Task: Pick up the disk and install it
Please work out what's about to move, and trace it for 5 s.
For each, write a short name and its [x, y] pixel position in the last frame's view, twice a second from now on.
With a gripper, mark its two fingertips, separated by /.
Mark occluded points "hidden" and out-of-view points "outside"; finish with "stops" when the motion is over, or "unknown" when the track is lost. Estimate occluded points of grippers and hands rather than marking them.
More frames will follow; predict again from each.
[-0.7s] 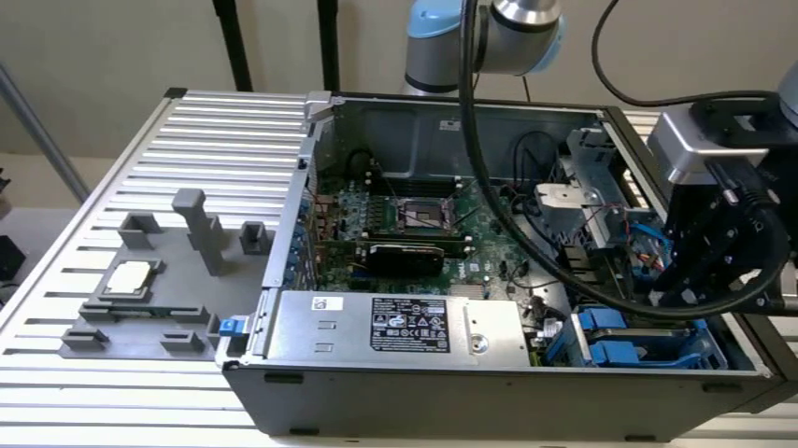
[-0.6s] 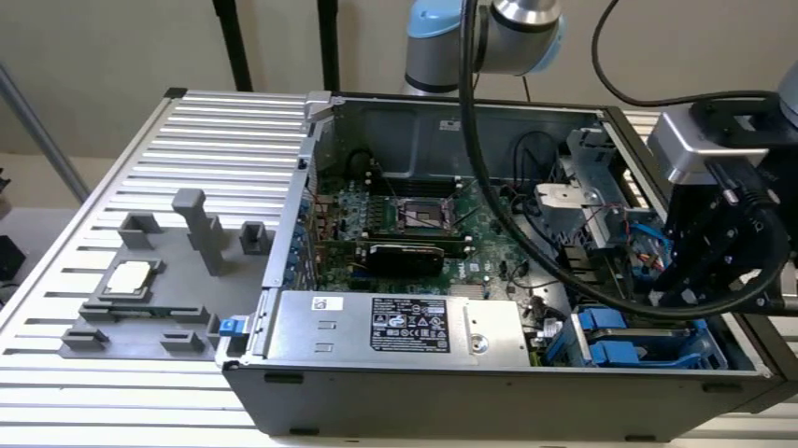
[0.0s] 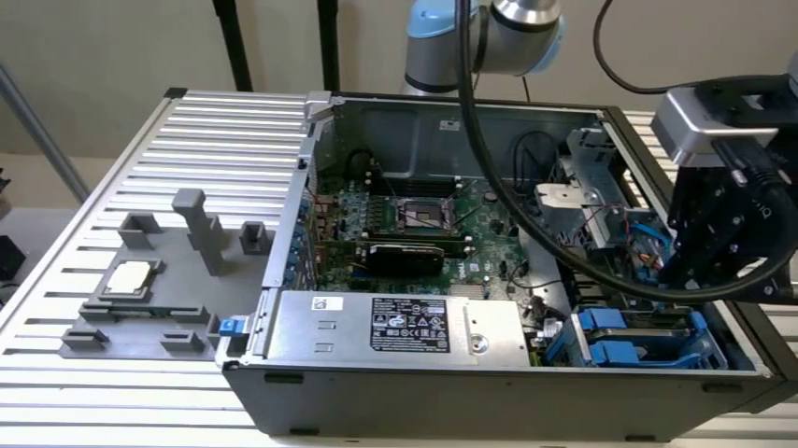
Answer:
gripper: [643, 189]/[691, 255] [633, 189]/[679, 255] [624, 189]/[669, 254] [620, 191]/[664, 256] [618, 191]/[661, 256] [630, 230]/[630, 230] [630, 230]/[630, 230] [630, 233]/[630, 233] [635, 237]/[635, 237] [637, 242]/[637, 242] [635, 245]/[635, 245]

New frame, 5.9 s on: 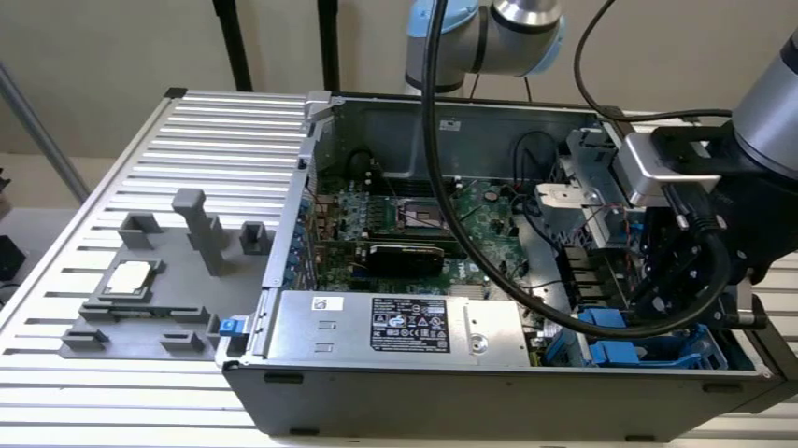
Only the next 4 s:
gripper: [634, 246]/[634, 246] [634, 247]/[634, 247] [633, 247]/[633, 247] [632, 247]/[632, 247] [633, 246]/[633, 246] [632, 247]/[632, 247] [630, 249]/[630, 249] [620, 208]/[662, 274] [623, 201]/[666, 267]

